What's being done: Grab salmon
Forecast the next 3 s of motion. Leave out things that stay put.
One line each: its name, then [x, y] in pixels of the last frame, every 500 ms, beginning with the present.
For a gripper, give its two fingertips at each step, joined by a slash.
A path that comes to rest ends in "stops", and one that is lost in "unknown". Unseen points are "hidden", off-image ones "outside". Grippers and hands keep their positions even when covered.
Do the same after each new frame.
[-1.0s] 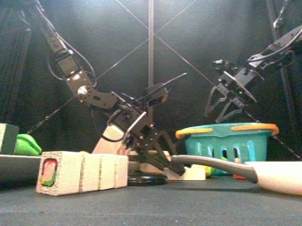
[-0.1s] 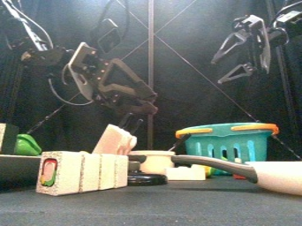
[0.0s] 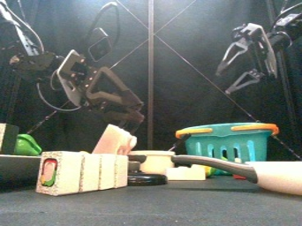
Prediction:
left gripper: [143, 104]/[143, 119] [111, 115]/[116, 130] [93, 108]/[102, 124] [92, 110]/[101, 127] stops
right gripper: [217, 75]/[226, 92] [235, 107]/[248, 121] [252, 140]/[268, 148] [252, 159]/[267, 165] [251, 165]/[265, 171] [255, 172]/[268, 176] [257, 174]/[264, 176]

